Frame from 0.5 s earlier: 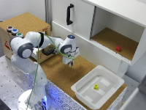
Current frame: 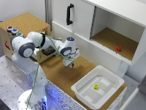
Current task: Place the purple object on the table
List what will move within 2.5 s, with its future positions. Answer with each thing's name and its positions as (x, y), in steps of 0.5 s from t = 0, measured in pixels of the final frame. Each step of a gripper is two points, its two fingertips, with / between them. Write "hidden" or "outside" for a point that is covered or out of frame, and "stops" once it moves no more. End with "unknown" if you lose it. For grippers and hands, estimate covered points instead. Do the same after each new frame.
gripper: (72, 64)/(74, 62) (71, 63)/(76, 59) (70, 59)/(73, 54) (70, 58)/(68, 53) (69, 58)/(67, 53) (70, 57)/(67, 52)

